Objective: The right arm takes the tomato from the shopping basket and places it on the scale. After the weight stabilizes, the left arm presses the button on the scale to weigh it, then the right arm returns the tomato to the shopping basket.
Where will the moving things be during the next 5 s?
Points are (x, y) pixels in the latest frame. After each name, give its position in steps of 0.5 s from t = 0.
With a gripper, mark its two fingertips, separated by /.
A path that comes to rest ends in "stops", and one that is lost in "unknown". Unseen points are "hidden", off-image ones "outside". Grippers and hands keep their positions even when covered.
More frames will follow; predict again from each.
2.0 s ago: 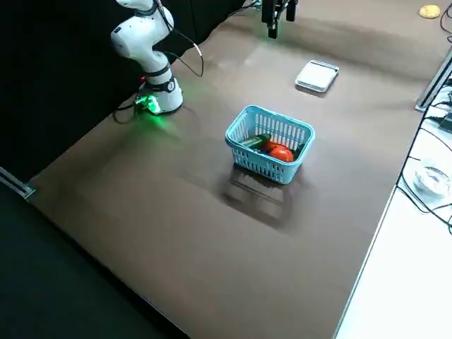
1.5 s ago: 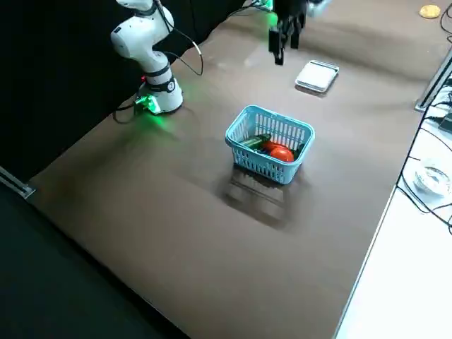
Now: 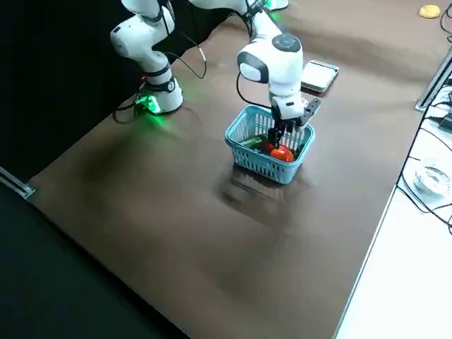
red tomato: (282, 156) (282, 156) (282, 156) (283, 156) (283, 156) (284, 153) (283, 138) (286, 121) (299, 99) (312, 77) (319, 65)
robot's right gripper: (277, 147)/(289, 132) (276, 153)/(288, 138) (275, 157)/(287, 142) (275, 161)/(286, 147) (275, 164)/(286, 151) (276, 164)/(285, 152) (274, 150)/(284, 138) (276, 125)/(285, 113) (301, 90)/(306, 77) (317, 69)/(320, 56) (313, 71)/(316, 57)

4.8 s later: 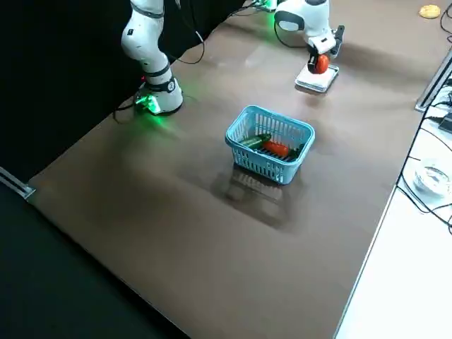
red tomato: (319, 64) (320, 67) (320, 69) (321, 71) (322, 73) (323, 75) (323, 77) stops
robot's left gripper: outside outside outside outside outside outside outside outside outside (331, 9)/(337, 12) (333, 20)/(333, 20)
robot's right gripper: (314, 71)/(318, 58) (313, 70)/(316, 56) (315, 75)/(318, 61) (316, 76)/(320, 63) (317, 78)/(320, 64) (317, 83)/(322, 64) (316, 86)/(321, 67) (316, 85)/(320, 67) (318, 88)/(323, 68) (316, 86)/(322, 66) (317, 98)/(321, 77)

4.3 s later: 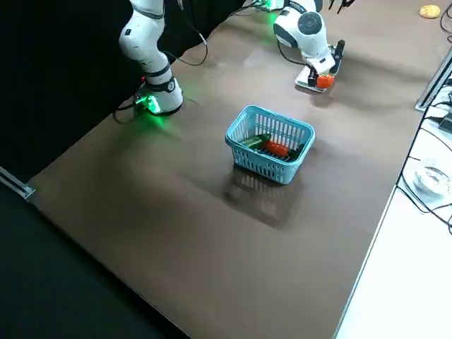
robot's left gripper: (330, 7)/(338, 10) (333, 16)/(335, 17) (332, 28)/(333, 28) (322, 45)/(323, 45) (321, 52)/(321, 52) (321, 55)/(322, 55) (321, 57)/(321, 57) (320, 61)/(320, 61) stops
robot's right gripper: (315, 83)/(320, 64) (315, 96)/(321, 75) (308, 94)/(311, 75) (263, 67)/(275, 49) (270, 54)/(283, 38) (276, 56)/(289, 39) (276, 56)/(289, 39) (274, 57)/(288, 40) stops

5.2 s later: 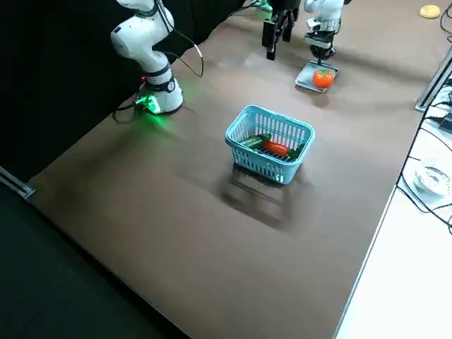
robot's left gripper: (321, 62)/(321, 62) (334, 44)/(334, 44) (351, 17)/(357, 18) outside outside outside outside outside outside outside outside
robot's right gripper: (271, 58)/(285, 41) (272, 58)/(285, 41) (290, 43)/(299, 24) (311, 50)/(322, 25) (325, 64)/(333, 41) (327, 82)/(332, 60) (324, 90)/(326, 70) (324, 92)/(327, 72) (322, 92)/(325, 72) (321, 90)/(324, 71) (321, 87)/(324, 72)

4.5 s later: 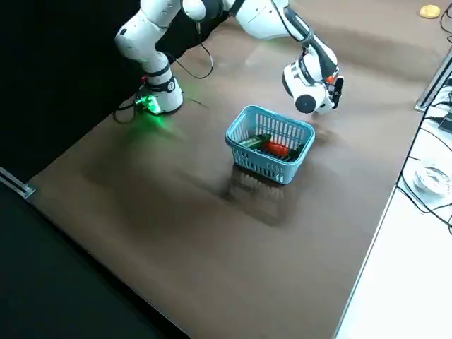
red tomato: (323, 78) hidden hidden hidden hidden (301, 130) (287, 139) (283, 144) (280, 149) (278, 153) (277, 154)
robot's right gripper: (321, 90)/(324, 70) (321, 87)/(324, 72) (328, 80)/(332, 65) (329, 83)/(334, 66) (313, 116)/(317, 101) (300, 138)/(305, 124) (283, 146)/(289, 133) (278, 150)/(285, 137) (274, 158)/(280, 146) stops

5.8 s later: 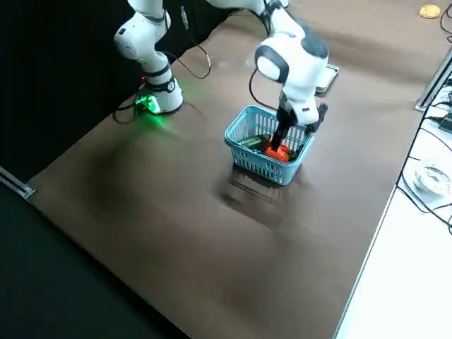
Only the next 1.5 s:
robot's right gripper: (275, 149)/(284, 133) (285, 120)/(295, 102) (277, 82)/(289, 63) (271, 71)/(284, 53)

